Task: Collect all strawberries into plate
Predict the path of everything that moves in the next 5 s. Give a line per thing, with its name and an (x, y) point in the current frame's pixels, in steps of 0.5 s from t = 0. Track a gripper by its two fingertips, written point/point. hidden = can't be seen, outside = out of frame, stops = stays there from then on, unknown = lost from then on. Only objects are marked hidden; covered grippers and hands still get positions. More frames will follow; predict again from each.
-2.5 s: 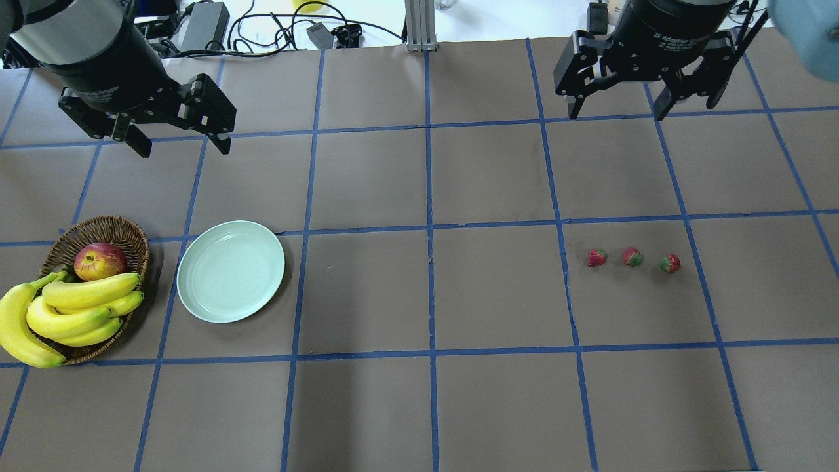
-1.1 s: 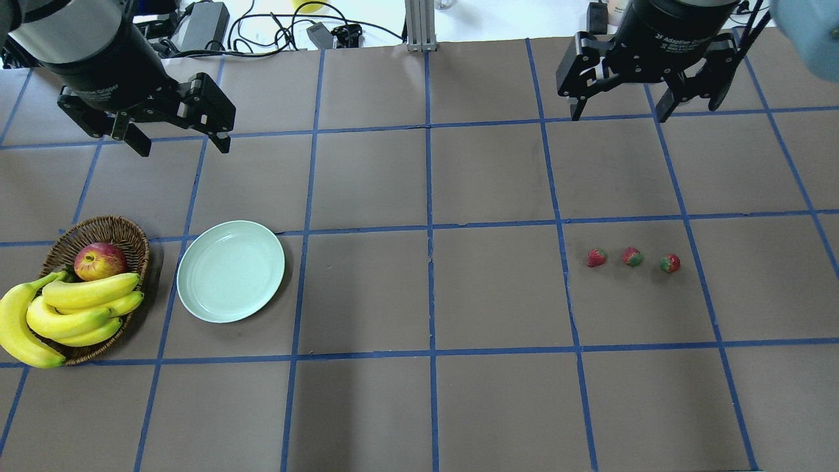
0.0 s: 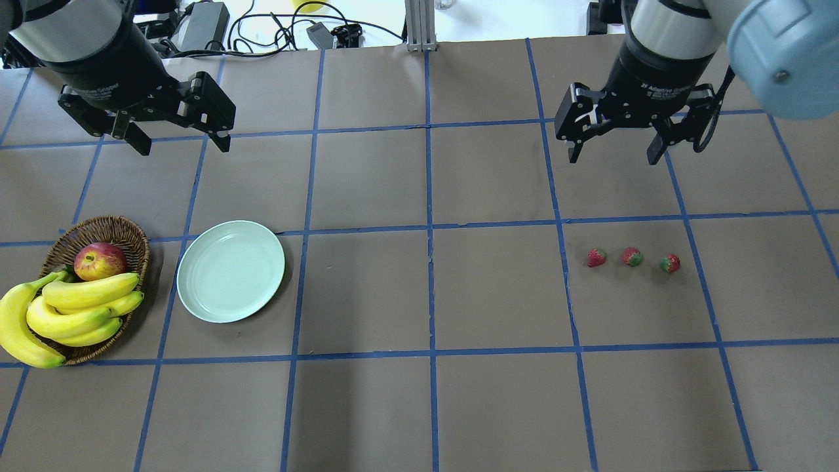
red strawberry: (596, 258) (596, 258) (596, 258) (596, 258) (595, 258) (554, 250) (509, 240) (446, 239) (386, 253) (375, 269) (375, 283)
robot's right gripper: (574, 159)/(646, 162) (583, 207)/(644, 211) (565, 239)/(616, 243) (561, 254)/(605, 257) (572, 263)/(602, 264) (581, 259)/(598, 260) (525, 240)/(541, 243) (436, 242)/(452, 248) (372, 253)/(387, 259) (361, 276)/(376, 282) (375, 260)/(416, 271)

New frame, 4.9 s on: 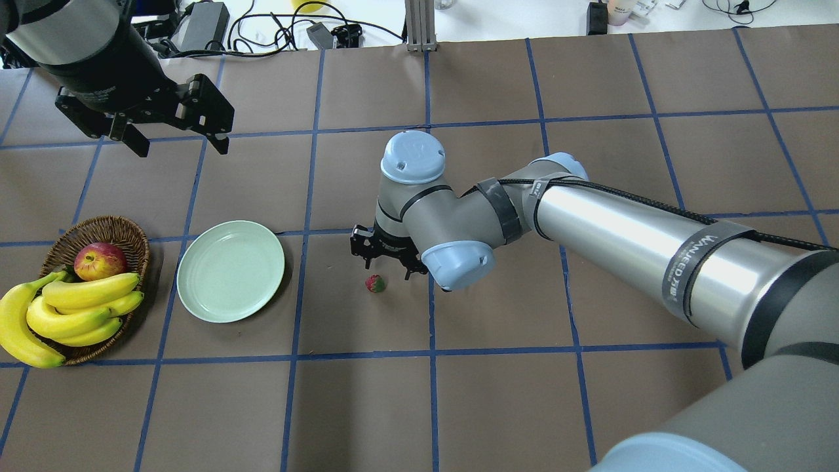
red strawberry: hidden (632, 257) (632, 257) (632, 257) (633, 257) (634, 253) (596, 240) (501, 257) (462, 260) (447, 260) (441, 260)
robot's left gripper: (151, 152)/(224, 148) (151, 152)/(224, 148) (153, 154)/(226, 150) (152, 153)/(225, 150) (156, 156)/(228, 151) (242, 171)/(305, 164) (314, 239)/(366, 230) (339, 267)/(387, 257) (348, 274)/(391, 265) (362, 281)/(391, 275) (369, 279)/(384, 276)
robot's right gripper: (369, 268)/(403, 278) (434, 218)/(483, 229) (520, 193)/(571, 203) (589, 222)/(639, 230) (598, 255)/(641, 261) (611, 263)/(629, 264) (577, 248)/(594, 251) (486, 263)/(503, 267) (446, 268)/(463, 272) (426, 265)/(442, 269) (421, 266)/(437, 270)

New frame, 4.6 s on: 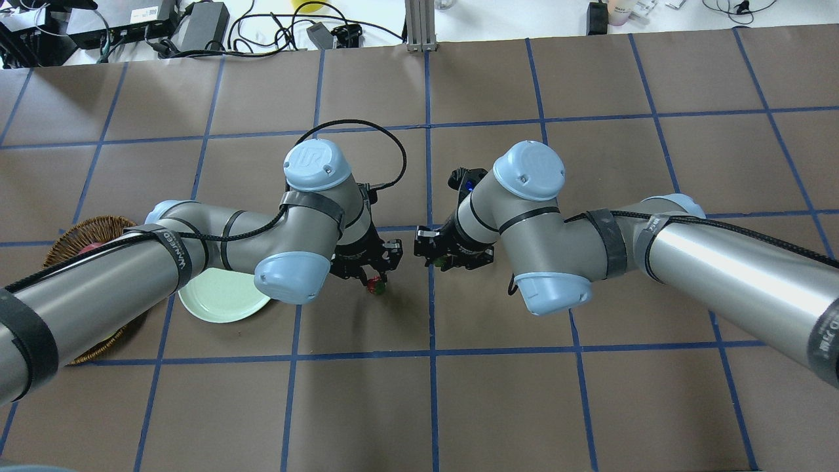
red strawberry: (375, 283) (372, 275) (351, 262) (268, 255) (242, 254) (238, 255) (237, 256) (237, 256) hidden hidden hidden
red strawberry: (443, 260) (439, 260) (428, 263) (406, 267) (397, 272) stops
robot's left gripper: (367, 282)/(387, 278) (368, 272)/(383, 269) (347, 257)/(362, 255) (261, 246)/(276, 246) (233, 256)/(248, 256) (221, 240)/(254, 240) (278, 215)/(329, 209) (348, 242)/(396, 230) (365, 272)/(411, 259) (374, 282)/(413, 273) (385, 281)/(403, 277)
robot's right gripper: (423, 265)/(439, 270) (421, 266)/(436, 270) (409, 268)/(424, 273) (386, 275)/(402, 279) (376, 268)/(409, 277) (428, 229)/(472, 245) (529, 214)/(579, 223) (617, 231)/(668, 235) (648, 252)/(694, 257) (644, 262)/(681, 265) (651, 266)/(670, 268)

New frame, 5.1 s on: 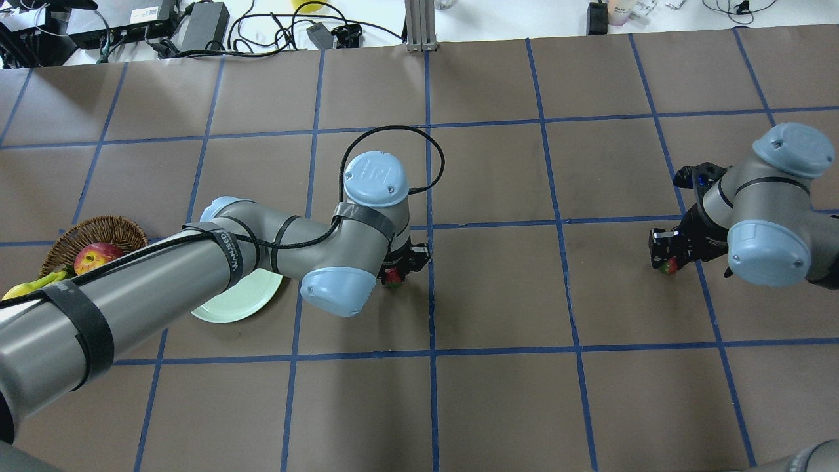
red strawberry: (392, 274) (345, 248) (261, 231) (218, 243) (212, 255) (203, 274) stops
red strawberry: (670, 264) (635, 247) (546, 241) (446, 256) (393, 261) (385, 260) stops
robot's left gripper: (386, 280)/(402, 277) (348, 251)/(364, 249) (261, 231)/(277, 232) (219, 245)/(234, 248) (215, 253)/(231, 255) (192, 225)/(232, 231) (212, 217)/(253, 217) (295, 223)/(338, 217) (349, 239)/(389, 232) (365, 255)/(406, 249) (378, 263)/(402, 260)
robot's right gripper: (651, 266)/(670, 267) (624, 248)/(644, 250) (533, 241)/(552, 246) (433, 258)/(452, 263) (376, 261)/(394, 266) (373, 257)/(399, 264) (429, 226)/(482, 231) (505, 207)/(568, 206) (518, 158)/(590, 153) (542, 98)/(617, 95) (550, 103)/(622, 100)

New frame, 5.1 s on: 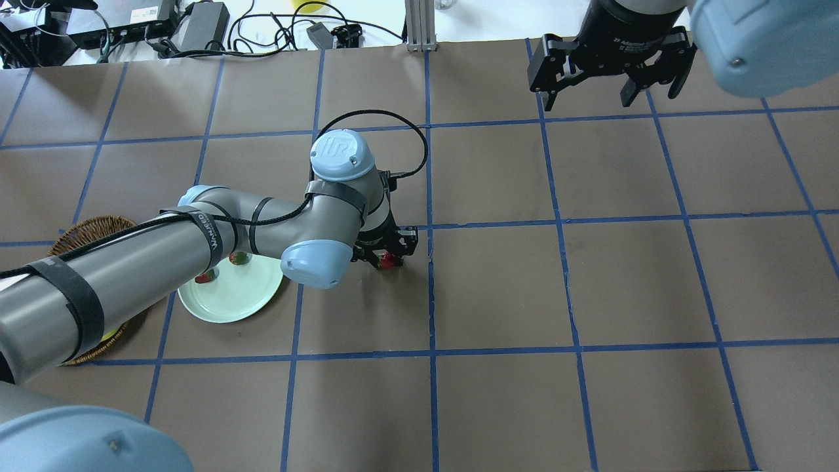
red strawberry: (237, 256) (237, 256) (237, 256) (237, 256) (237, 256) (242, 253) (251, 246) stops
red strawberry: (385, 260) (385, 258) (369, 242) (290, 219) (209, 243) (223, 251) (233, 237) stops
robot's left gripper: (379, 264)/(401, 261) (380, 264)/(399, 262) (369, 246)/(388, 245) (286, 224)/(306, 224) (202, 246)/(221, 247) (203, 247)/(238, 245) (213, 197)/(269, 192) (212, 145)/(283, 146) (164, 124)/(233, 124) (159, 128)/(230, 123) (151, 131)/(222, 127)
robot's right gripper: (549, 104)/(620, 101) (545, 106)/(617, 103) (545, 109)/(616, 105) (546, 112)/(617, 106) (548, 117)/(620, 111) (551, 127)/(624, 121) stops

